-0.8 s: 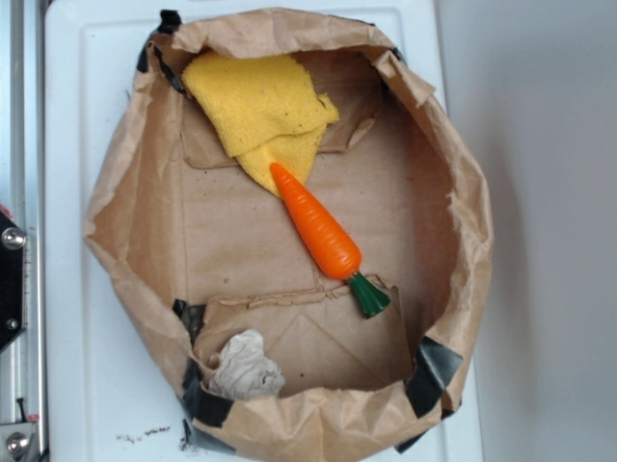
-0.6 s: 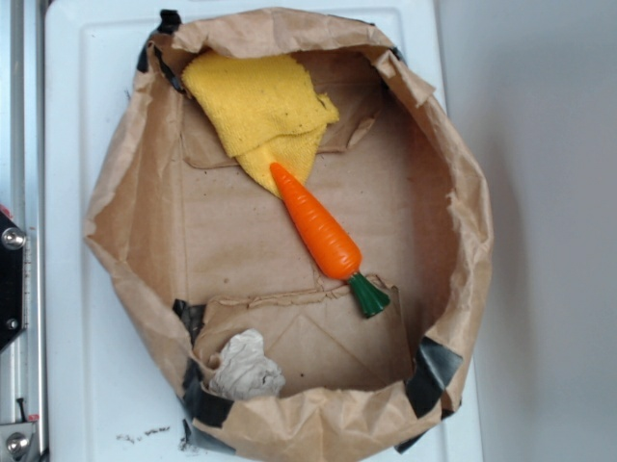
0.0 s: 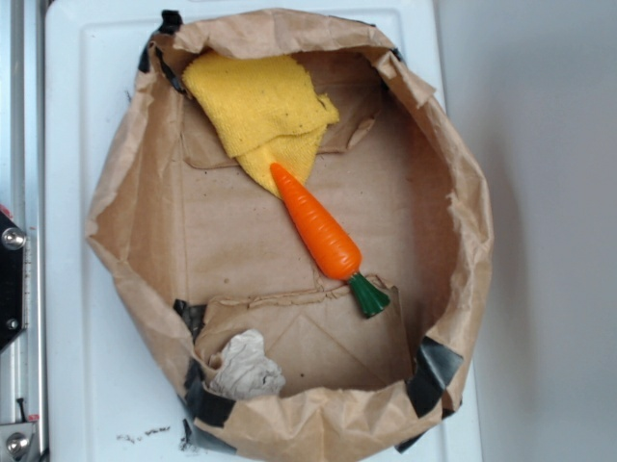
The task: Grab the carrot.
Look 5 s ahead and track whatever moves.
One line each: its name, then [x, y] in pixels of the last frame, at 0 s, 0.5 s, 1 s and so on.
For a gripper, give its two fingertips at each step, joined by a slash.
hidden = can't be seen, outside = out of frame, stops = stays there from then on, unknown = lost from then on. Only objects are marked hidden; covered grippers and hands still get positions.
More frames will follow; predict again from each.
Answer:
black robot gripper: outside outside [224, 271]/[272, 200] [249, 263]/[301, 199] [292, 248]/[349, 196] [306, 244]/[366, 198] [301, 246]/[361, 202] [299, 247]/[356, 206] [303, 240]/[346, 209] [309, 235]/[344, 207] [308, 234]/[338, 202]

